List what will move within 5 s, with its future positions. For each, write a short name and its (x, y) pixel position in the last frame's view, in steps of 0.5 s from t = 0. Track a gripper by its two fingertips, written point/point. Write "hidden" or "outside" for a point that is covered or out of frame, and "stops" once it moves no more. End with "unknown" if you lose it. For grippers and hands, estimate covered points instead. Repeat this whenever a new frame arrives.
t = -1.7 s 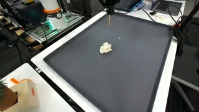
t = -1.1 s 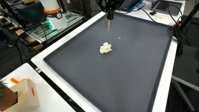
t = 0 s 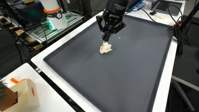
wooden stick: (103, 44) (99, 49) (96, 49) (94, 50) (93, 50) (92, 52) (92, 52) (94, 51) (96, 50) (102, 46) (107, 40)
gripper: (103, 40)/(105, 40) (100, 44)/(102, 44) (97, 45)/(99, 45) (95, 45)/(97, 46) (94, 47)/(96, 47) (94, 48)/(95, 49) (94, 49)/(95, 49) (95, 48)/(96, 48) (97, 47)/(99, 47) (102, 43)/(104, 42) (106, 36)/(108, 35)

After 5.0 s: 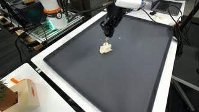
wooden stick: (107, 40) (109, 31) (110, 27) (110, 25) (110, 26) (108, 33) (107, 38) (107, 41) (106, 42) (106, 44) (106, 45)
gripper: (106, 36)/(108, 35) (109, 27)/(110, 26) (110, 19)/(111, 18) (109, 19)/(110, 18) (109, 20)/(110, 18) (106, 29)/(108, 28) (106, 35)/(107, 34) (106, 38)/(107, 36) (106, 39)/(107, 38) (106, 41)/(107, 40) (105, 42)/(106, 41)

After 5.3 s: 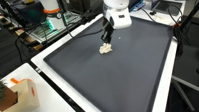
wooden stick: (106, 45) (106, 46) (106, 46) (106, 46) (106, 46) (107, 43) (107, 37) (106, 28) (106, 21) (106, 18) (106, 18)
gripper: (105, 43)/(106, 42) (106, 44)/(106, 43) (105, 44)/(106, 43) (106, 44)/(106, 43) (106, 44)/(106, 42) (107, 40)/(108, 39) (106, 34)/(107, 32) (105, 24)/(106, 22) (105, 15)/(106, 14) (105, 12)/(106, 11) (105, 12)/(106, 11)

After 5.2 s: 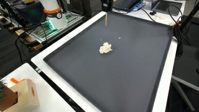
wooden stick: (106, 18) (110, 21) (113, 26) (113, 31) (113, 36) (111, 39) (110, 41) (109, 42) (110, 42) (110, 41) (111, 39)
gripper: (105, 12)/(106, 11) (110, 16)/(110, 14) (113, 24)/(113, 22) (112, 28)/(112, 26) (111, 29)/(111, 28) (111, 31)/(110, 29) (110, 33)/(110, 31) (110, 33)/(110, 31) (111, 34)/(111, 32) (112, 36)/(113, 34) (114, 36)/(114, 34)

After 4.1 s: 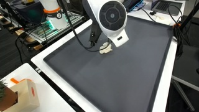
wooden stick: (110, 43) (110, 41) (111, 39) (111, 36) (112, 30) (112, 25) (110, 23) (109, 22) (108, 25) (106, 36) (99, 48)
gripper: (111, 34)/(112, 33) (113, 36)/(113, 35) (114, 35)/(114, 33) (114, 32)/(115, 30) (113, 26)/(114, 24) (111, 21)/(112, 20) (109, 19)/(110, 18) (108, 16)/(110, 16) (109, 16)/(110, 15) (106, 33)/(107, 32) (100, 44)/(102, 45)

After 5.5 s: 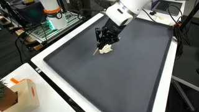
wooden stick: (96, 51) (95, 51) (94, 52) (94, 52) (94, 52) (94, 52) (95, 52) (96, 51) (101, 49) (106, 47) (111, 42)
gripper: (98, 47)/(99, 48) (96, 48)/(98, 49) (96, 49)/(97, 49) (96, 49)/(98, 50) (98, 49)/(99, 50) (98, 50)/(99, 50) (97, 49)/(98, 49) (98, 49)/(99, 49) (101, 47)/(102, 46) (107, 43)/(109, 43) (114, 37)/(115, 37)

